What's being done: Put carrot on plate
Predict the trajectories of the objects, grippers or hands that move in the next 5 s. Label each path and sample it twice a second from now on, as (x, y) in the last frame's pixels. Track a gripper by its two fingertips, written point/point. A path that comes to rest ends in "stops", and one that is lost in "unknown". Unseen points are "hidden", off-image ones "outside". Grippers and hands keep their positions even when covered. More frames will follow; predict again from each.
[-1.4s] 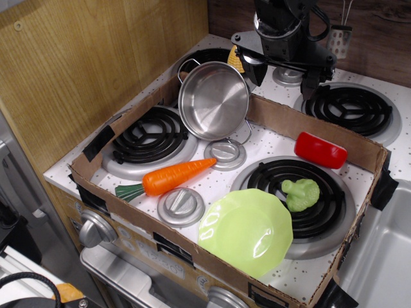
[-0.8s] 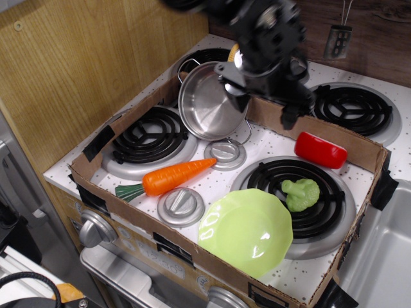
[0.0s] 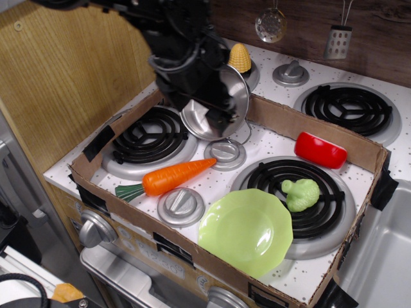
orange toy carrot with green stem: (167, 180) (167, 180) (167, 180) (167, 180) (165, 177) (156, 153) (170, 124) (216, 169) (247, 203) (264, 235) (248, 247)
black robot gripper: (182, 110)/(219, 133) (162, 131)/(189, 161) (146, 155)/(167, 188) (150, 164)/(172, 197) (168, 169)/(179, 186) (164, 144)/(176, 160) (179, 116)/(196, 130) (203, 158)/(235, 163) (226, 193)/(259, 187) (242, 227)/(271, 217) (223, 192)/(270, 183)

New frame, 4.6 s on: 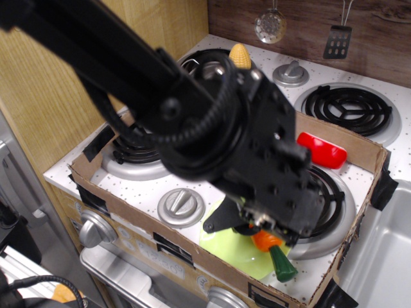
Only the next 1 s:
orange toy carrot with green stem: (266, 241) (243, 249) (230, 254)
black robot gripper: (245, 235)/(272, 225) (217, 182)/(270, 173) (200, 147)/(268, 138)

